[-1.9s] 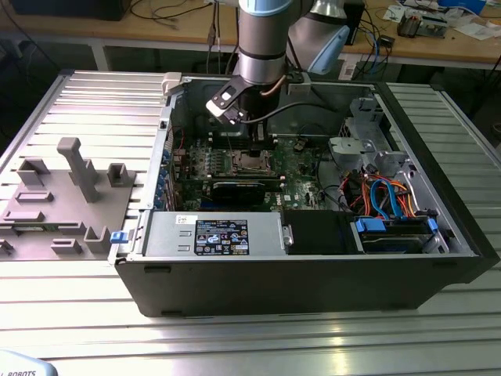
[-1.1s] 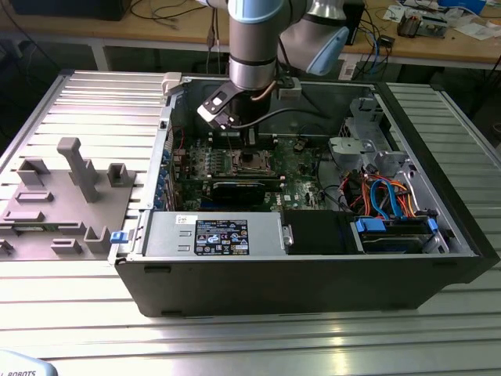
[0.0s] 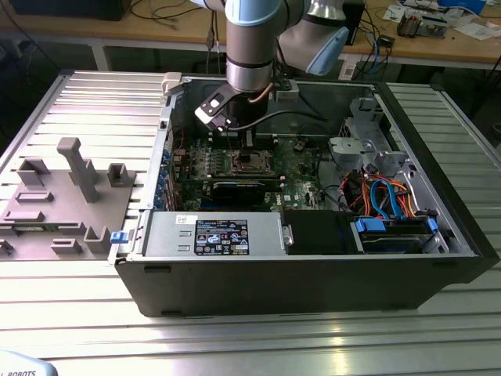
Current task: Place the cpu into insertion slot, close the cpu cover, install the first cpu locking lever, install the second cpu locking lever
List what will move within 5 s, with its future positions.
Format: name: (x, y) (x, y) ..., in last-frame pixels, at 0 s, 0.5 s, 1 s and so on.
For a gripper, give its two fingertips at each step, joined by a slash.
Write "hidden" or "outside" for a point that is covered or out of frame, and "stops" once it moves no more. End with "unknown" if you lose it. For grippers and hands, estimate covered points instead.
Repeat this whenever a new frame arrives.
gripper: (244, 161)/(244, 161) (249, 161)/(249, 161) (253, 161)/(253, 160) (255, 160)/(255, 160) (256, 157)/(256, 157) (257, 156)/(257, 156) (257, 155)/(257, 155) (257, 154)/(257, 154) (257, 152)/(257, 152) (257, 150)/(257, 149) (258, 147)/(258, 146)

